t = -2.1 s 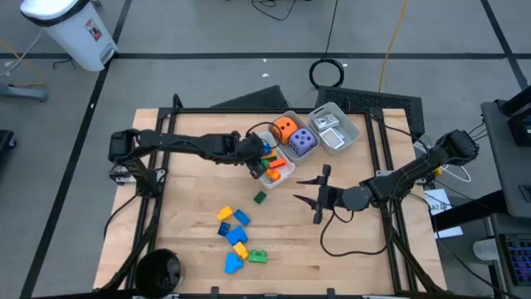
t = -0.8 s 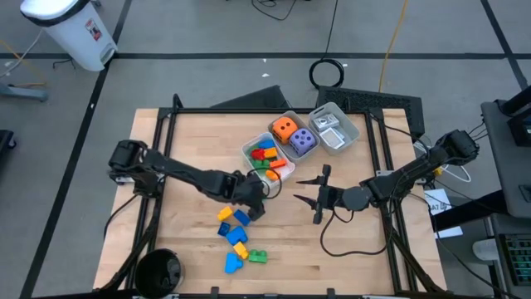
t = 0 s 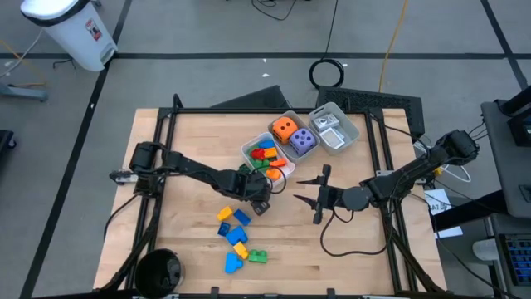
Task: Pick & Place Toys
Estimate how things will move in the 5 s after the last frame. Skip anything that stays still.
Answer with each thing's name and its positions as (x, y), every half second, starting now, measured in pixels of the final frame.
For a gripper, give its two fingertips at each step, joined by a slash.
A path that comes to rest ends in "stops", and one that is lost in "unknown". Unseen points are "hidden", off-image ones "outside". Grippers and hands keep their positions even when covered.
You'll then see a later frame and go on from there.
robot's left gripper: (254, 190)/(261, 199) (241, 171)/(247, 179) (237, 164)/(243, 171) (239, 174)/(244, 181) (239, 194)/(244, 202) (240, 182)/(247, 190) (240, 180)/(249, 190) (242, 184)/(246, 189) (248, 187)/(250, 191) (266, 165)/(269, 169) (263, 163)/(271, 175)

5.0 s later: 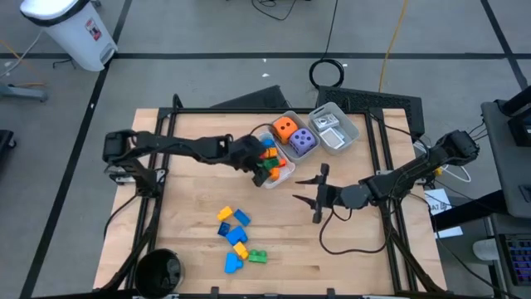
dark green block: (270, 163) (281, 170) (281, 170) (281, 170) (281, 170) (281, 170) hidden hidden hidden hidden (284, 168)
yellow block: (225, 213) (225, 213) hidden hidden hidden hidden hidden hidden (274, 159) (270, 165) (265, 178)
robot's left gripper: (263, 163)/(271, 175) (246, 182)/(253, 200) (219, 206)/(227, 224) (219, 202)/(228, 218) (217, 203)/(226, 217) (226, 206)/(229, 212) (254, 191)/(256, 200) (275, 160)/(278, 168) (274, 159)/(278, 166) (267, 155)/(273, 167) (247, 205)/(247, 222)

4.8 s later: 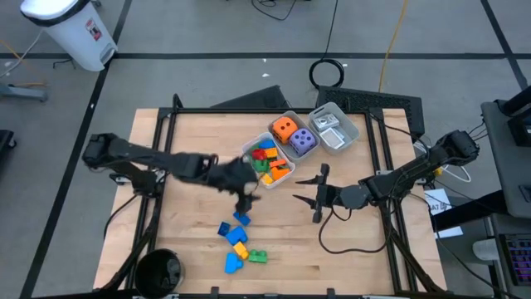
yellow block: (241, 250) (241, 251) (244, 250) (247, 249) (265, 230) (268, 227) (269, 225) (269, 223) stops
blue rectangular block: (241, 217) (241, 217) (242, 216) (243, 214) (243, 197) stops
large blue block: (236, 235) (236, 235) hidden hidden hidden hidden (235, 211) stops
robot's left gripper: (258, 181)/(262, 197) (240, 218)/(237, 235) (236, 227)/(236, 244) (238, 224)/(241, 239) (233, 200)/(238, 214) (252, 211)/(256, 227) (263, 218)/(267, 234) (267, 218)/(271, 233) (266, 215)/(271, 230) stops

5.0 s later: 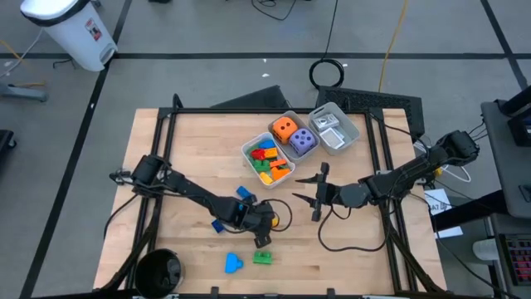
yellow block: (272, 221) (270, 209) (274, 174) (273, 175) (273, 176) (274, 177) (275, 178) (275, 178) (275, 178) hidden hidden
robot's left gripper: (266, 217)/(270, 227) (270, 209)/(272, 216) (272, 177)/(275, 183) (269, 171)/(278, 186) (263, 183)/(268, 200) (232, 185)/(239, 203) (238, 179)/(242, 194) (246, 179)/(246, 194) (243, 186)/(244, 193) (249, 197)/(250, 204) (266, 179)/(267, 186)

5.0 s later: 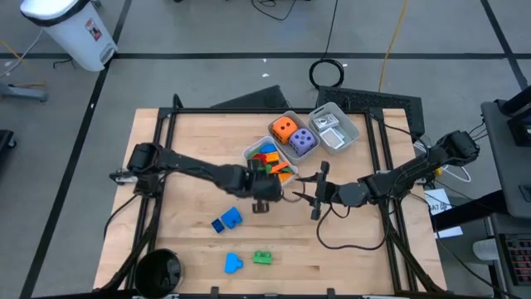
robot's left gripper: (266, 179)/(267, 186) (268, 166)/(272, 179) (258, 177)/(262, 198) (246, 199)/(248, 221) (235, 202)/(241, 221) (232, 203)/(241, 220) (251, 229)/(251, 249) (263, 243)/(259, 264) (264, 242)/(260, 263) (261, 247)/(260, 253) (263, 246)/(263, 246)
robot's right gripper: (293, 190)/(295, 180) (293, 190)/(295, 180) (293, 190)/(295, 180) (293, 190)/(295, 180) (292, 201)/(293, 190) (292, 200)/(293, 190) (292, 200)/(293, 189) stops

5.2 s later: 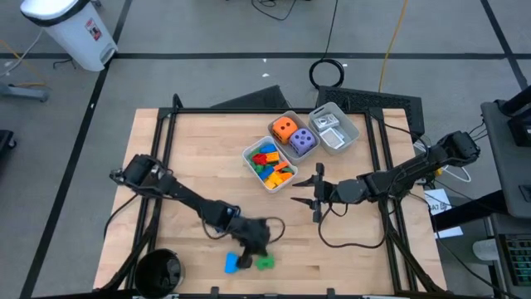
large blue block: (232, 216) (232, 216) (228, 220) (227, 220) (227, 221) (228, 220) (228, 220) (229, 219) (229, 219) (221, 225) (213, 232)
small dark blue block: (217, 225) hidden (217, 225) (217, 225) (217, 225) (217, 225) (217, 225) (217, 225) (217, 225) (210, 233) (202, 240)
light green block: (265, 262) (277, 252) (280, 248) (283, 242) (283, 242) (283, 243) (284, 239) (279, 178) (281, 172) stops
robot's left gripper: (265, 257)/(265, 258) (262, 268)/(262, 268) (275, 249)/(275, 249) (272, 237)/(272, 238) (263, 220)/(262, 220) (263, 214)/(263, 215) (263, 213)/(263, 215) (264, 209)/(264, 211) (264, 209)/(264, 211) (245, 210)/(247, 216) (231, 219)/(236, 231)
robot's right gripper: (291, 196)/(292, 186) (291, 196)/(292, 186) (291, 196)/(292, 186) (288, 210)/(287, 200) (286, 248)/(280, 229) (282, 251)/(277, 237) (279, 245)/(276, 237) (274, 182)/(275, 174) (274, 177)/(278, 163) (278, 206)/(278, 189) (279, 210)/(279, 193)

